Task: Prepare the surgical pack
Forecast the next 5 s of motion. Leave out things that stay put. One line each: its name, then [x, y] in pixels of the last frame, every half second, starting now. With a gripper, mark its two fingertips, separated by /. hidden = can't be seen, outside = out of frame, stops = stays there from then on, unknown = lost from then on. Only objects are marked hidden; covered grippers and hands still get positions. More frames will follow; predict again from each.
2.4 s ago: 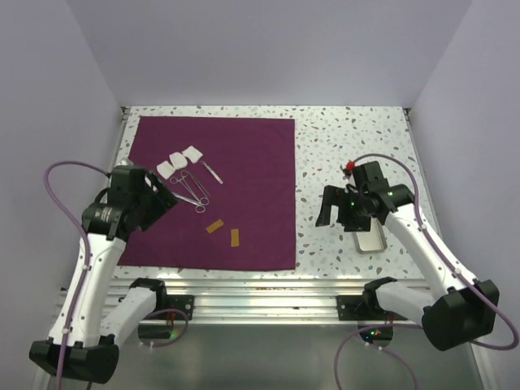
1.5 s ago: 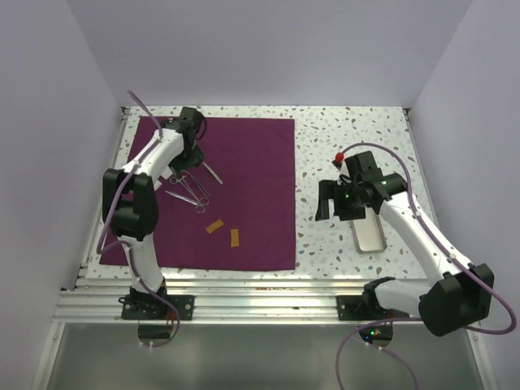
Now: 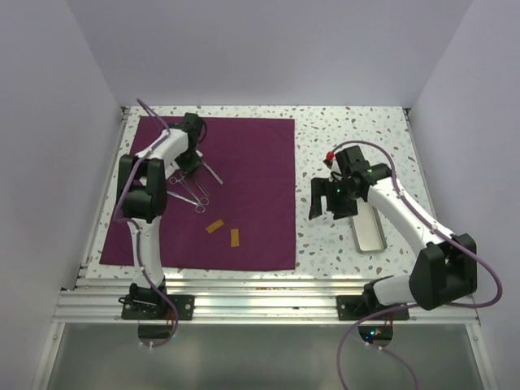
metal tweezers: [197, 184] [225, 196] [242, 197] [250, 201] hidden [367, 218] [367, 221] stops
metal scalpel handle: [212, 172] hidden hidden hidden [212, 172] [212, 172] [212, 172] [212, 174] [219, 178] [237, 186] [259, 195]
robot's left gripper: [190, 175]/[190, 175] [216, 167]/[216, 167] [245, 179]/[245, 179] [252, 182]/[253, 181] [228, 169]/[243, 159] [213, 167]/[228, 156] [203, 172]/[217, 163] [205, 169]/[211, 165] [210, 165]/[210, 165] [238, 184]/[238, 184] [245, 187]/[245, 187]
robot's right gripper: [310, 217]/[333, 217] [275, 202]/[292, 203] [242, 200]/[253, 203] [244, 201]/[245, 201] [326, 198]/[327, 198] [367, 218]/[368, 218] [357, 212]/[371, 209] [348, 200]/[362, 198] [312, 189]/[334, 186] [246, 200]/[260, 201] [239, 200]/[245, 202]

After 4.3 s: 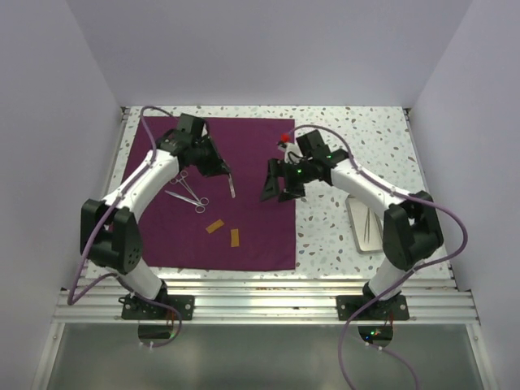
metal scalpel handle: [231, 184] [252, 192] [273, 201] [305, 210] [340, 220] [374, 229] [374, 229] [374, 229] hidden hidden [374, 229]
surgical scissors: [189, 201] [189, 201] [189, 201] [189, 201] [189, 201] [189, 201] [189, 201] [186, 205] [186, 203] [192, 206] [203, 206]
robot's left gripper: [229, 171]/[229, 171] [243, 188]/[243, 188] [232, 190]/[247, 179] [193, 201]/[209, 189] [176, 207]/[190, 195] [176, 197]/[183, 191] [176, 200]/[183, 194] [177, 198]/[178, 198] [176, 191]/[177, 190] [185, 199]/[186, 198] [184, 200]/[192, 193]
robot's right gripper: [261, 199]/[277, 200] [241, 198]/[250, 200] [257, 207]/[257, 207] [362, 210]/[362, 210] [365, 222]/[378, 219] [346, 202]/[358, 199] [340, 203]/[351, 200] [318, 194]/[329, 191] [258, 194]/[271, 192] [195, 203]/[206, 202] [192, 213]/[192, 213]

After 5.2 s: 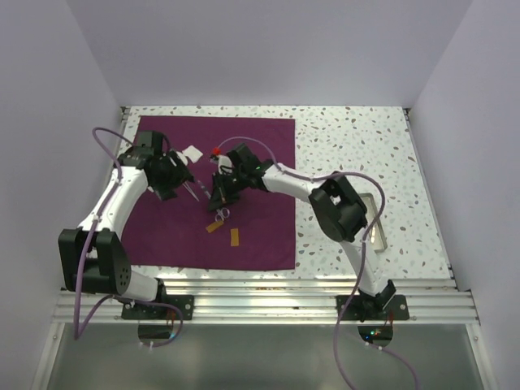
surgical scissors: [214, 202] [281, 213] [347, 224] [363, 228] [364, 230] [364, 232] [364, 232] [364, 232] hidden hidden [364, 232]
ring-handled forceps: [186, 185] [186, 185] [186, 185] [186, 185] [186, 185] [186, 185] [185, 186] [186, 184] [192, 189] [211, 197] [253, 194]
robot's left gripper: [178, 194]/[194, 182] [179, 195]/[195, 183] [182, 196]/[198, 184] [181, 191]/[197, 180] [176, 185]/[188, 178] [183, 186]/[188, 183] [184, 185]/[186, 184] [184, 183]/[186, 182] [192, 188]/[194, 187] [199, 194]/[201, 193] [188, 191]/[207, 181]
robot's right gripper: [209, 210]/[210, 210] [343, 199]/[344, 199] [367, 221]/[373, 220] [356, 204]/[368, 202] [330, 198]/[342, 196] [325, 200]/[336, 198] [309, 197]/[320, 195] [286, 196]/[299, 194] [221, 194]/[235, 195] [199, 204]/[205, 205] [237, 208]/[238, 208]

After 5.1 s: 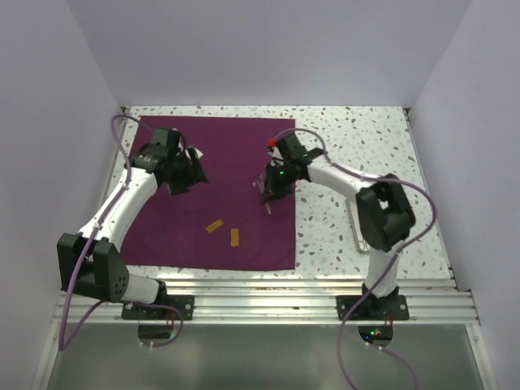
ring-handled forceps: [263, 193] [359, 203] [367, 216] stops
white gauze square: hidden hidden hidden hidden [151, 183] [151, 183] [151, 182] [152, 181] [153, 175] [158, 165] [163, 166]
robot's left gripper: [189, 189]/[208, 181] [206, 197]/[221, 193] [209, 201]/[224, 199] [206, 211]/[223, 210] [185, 195]/[201, 192] [146, 189]/[157, 180] [145, 188]/[152, 180] [148, 183]/[149, 182] [146, 171]/[146, 171] [156, 163]/[156, 163] [162, 163]/[162, 163]
robot's right gripper: [262, 201]/[262, 201] [363, 215]/[363, 215] [370, 221]/[376, 220] [355, 211]/[366, 210] [318, 209]/[329, 208] [309, 212]/[320, 210] [306, 212]/[316, 210] [305, 211]/[315, 210] [305, 211]/[315, 209] [302, 211]/[313, 210] [301, 209]/[311, 207]

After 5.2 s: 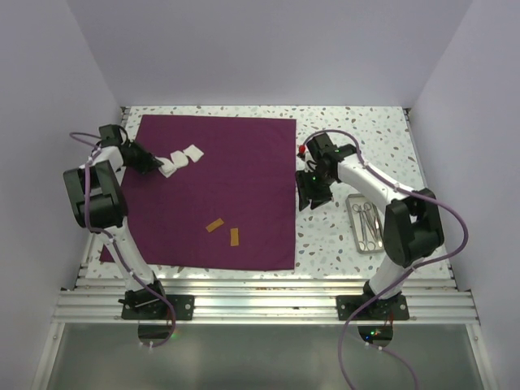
white gauze square: [165, 166] [165, 167] [166, 167] [166, 167] [166, 167] [170, 163] [193, 169] [213, 192] [216, 200] [273, 204] [340, 214]
white gauze square: [167, 168] [167, 168] [167, 168] [167, 168] [167, 168] [171, 164] [194, 170] [213, 193] [216, 201] [273, 205] [340, 214]
robot's left gripper: [163, 164]/[163, 164] [160, 167]/[162, 164] [159, 169]/[162, 165] [162, 172]/[166, 167] [165, 169]/[165, 168] [165, 167]/[165, 167] [192, 167]/[192, 167] [211, 198]/[211, 198] [213, 203]/[213, 203] [204, 210]/[217, 205] [200, 220]/[214, 216]
robot's right gripper: [301, 209]/[311, 208] [300, 209]/[311, 207] [300, 209]/[310, 207] [300, 210]/[310, 208] [300, 209]/[310, 208] [296, 205]/[307, 204] [264, 197]/[277, 200] [231, 197]/[243, 203] [216, 202]/[221, 205] [248, 202]/[248, 202] [340, 213]/[340, 213]

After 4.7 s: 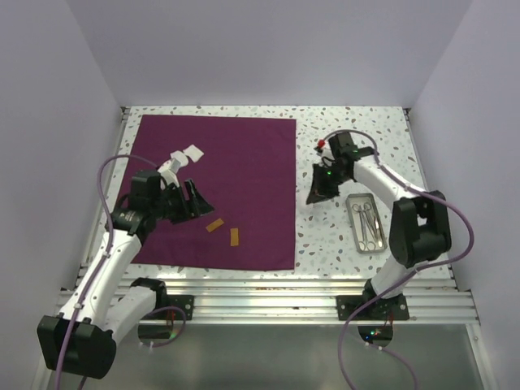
white gauze square: [313, 206] [350, 217] [361, 217] [361, 213] stops
white gauze square: [313, 206] [350, 217] [361, 217] [361, 213] stops
white gauze square: [179, 159] [179, 159] [179, 159] [179, 159] [179, 159] [179, 159] [179, 159] [179, 157] [178, 152] [188, 147] [192, 149]
robot's left gripper: [198, 213]/[213, 209] [201, 217]/[216, 213] [201, 215]/[215, 211] [197, 206]/[211, 201] [167, 168]/[180, 160] [166, 163]/[175, 158] [171, 155]/[177, 153] [177, 155]/[177, 155] [173, 145]/[173, 145] [182, 140]/[182, 140] [187, 142]/[187, 142]
robot's right gripper: [306, 203]/[306, 203] [357, 213]/[357, 213] [360, 214]/[360, 214] [363, 210]/[373, 211] [314, 179]/[325, 179] [309, 191]/[319, 191] [308, 193]/[317, 193] stops

